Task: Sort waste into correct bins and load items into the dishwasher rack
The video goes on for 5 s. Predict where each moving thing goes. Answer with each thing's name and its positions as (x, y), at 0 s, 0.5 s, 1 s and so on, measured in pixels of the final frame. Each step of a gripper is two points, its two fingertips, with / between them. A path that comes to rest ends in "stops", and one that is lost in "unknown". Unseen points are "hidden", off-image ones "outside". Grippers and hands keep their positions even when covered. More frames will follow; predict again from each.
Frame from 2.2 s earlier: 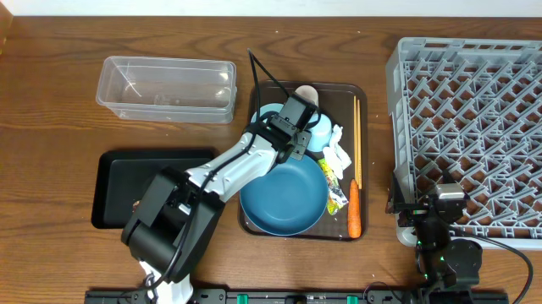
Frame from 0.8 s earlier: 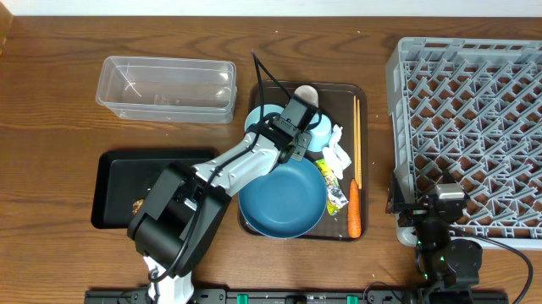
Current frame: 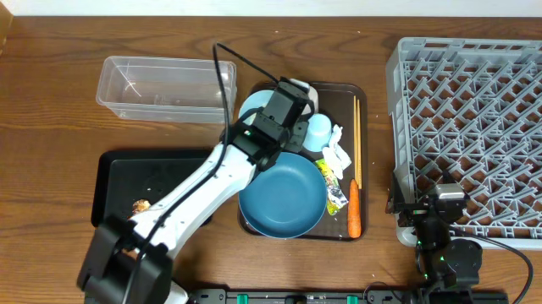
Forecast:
small light blue bowl: (264, 115) (226, 136) (185, 166) (177, 170) (170, 175) (168, 175) (171, 171) (165, 172) (156, 172) stops
white rice: hidden hidden (183, 172) (176, 182) (170, 192) (167, 199) stops
robot's left gripper: (289, 119)/(290, 119) (255, 136)/(256, 136) (203, 143)/(204, 142) (188, 154)/(189, 153) (162, 167)/(162, 166) (160, 163)/(160, 163) (162, 163)/(162, 162) (151, 164)/(151, 164) (145, 165)/(145, 164) stops

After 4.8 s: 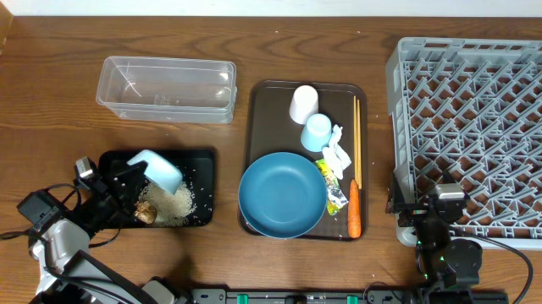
small light blue bowl: (156, 171) (160, 166) (201, 157) (228, 148) (247, 131) (261, 121) (268, 123) (275, 126) stops
robot's left gripper: (146, 164)/(145, 164) (154, 160)/(154, 159) (202, 147)/(202, 147) (231, 133)/(231, 133) (258, 122)/(259, 122) (283, 108)/(284, 108) (287, 117)/(288, 117) (287, 118)/(291, 118) (279, 117)/(294, 120) (242, 134)/(275, 139) (169, 167)/(220, 169)

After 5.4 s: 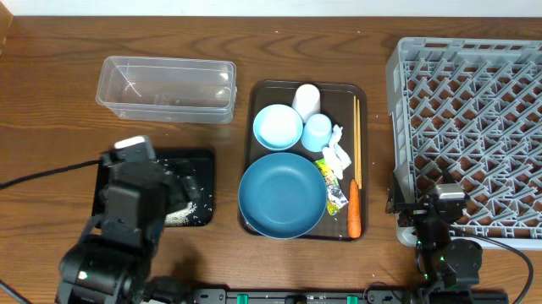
robot's left gripper: (134, 177)/(183, 162) (135, 174)/(171, 151) (144, 154)/(176, 135) (100, 168)/(136, 142) stops
robot's right gripper: (395, 174)/(442, 172) (395, 174)/(442, 172) (395, 174)/(442, 172) (395, 174)/(442, 172) (379, 178)/(412, 166) (366, 196)/(381, 177) (374, 173)/(400, 157) (356, 155)/(397, 146) (340, 185)/(386, 177) (339, 187)/(384, 180) (368, 156)/(417, 160)

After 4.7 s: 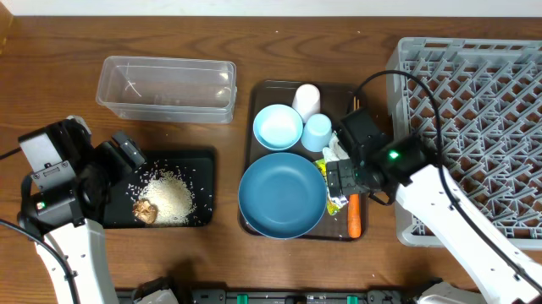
robot's left gripper: (98, 169)/(135, 143) (98, 169)/(135, 143) (98, 169)/(135, 143) (123, 177)/(151, 145) (184, 170)/(210, 148) (266, 180)/(306, 183) (324, 194)/(364, 206) (346, 206)/(385, 223) (331, 197)/(371, 215) (318, 179)/(355, 201) (316, 178)/(350, 203)
robot's right gripper: (336, 179)/(381, 174) (422, 145)/(471, 164) (472, 148)/(517, 181) stops

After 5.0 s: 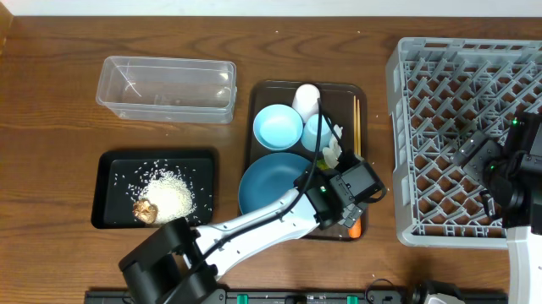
robot's left gripper: (316, 178)/(350, 203) (331, 193)/(359, 221) (330, 192)/(358, 221) (330, 197)/(355, 223) (333, 199)/(353, 224) (333, 196)/(352, 222) (334, 194)/(350, 217) (340, 201)/(345, 208) (342, 204)/(343, 205) (343, 200)/(344, 201) (350, 189)/(351, 189)

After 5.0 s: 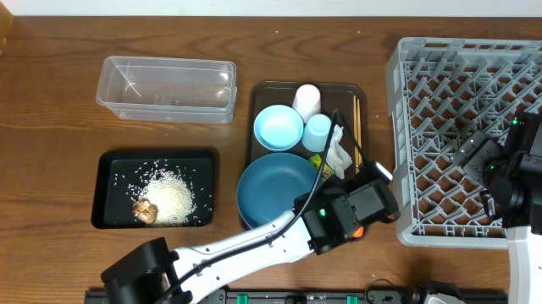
robot's left gripper: (350, 189)/(351, 189) (291, 161)/(315, 171) (174, 144)/(219, 131) (74, 206)/(105, 166) (79, 209)/(104, 166) stops
robot's right gripper: (469, 147)/(513, 180) (469, 147)/(513, 180) (469, 147)/(513, 180) (469, 147)/(513, 180) (410, 126)/(444, 148) (310, 172)/(350, 165) (276, 187)/(313, 181) (231, 228)/(262, 201) (242, 235)/(263, 214) (246, 241)/(266, 222) (246, 245)/(266, 229)

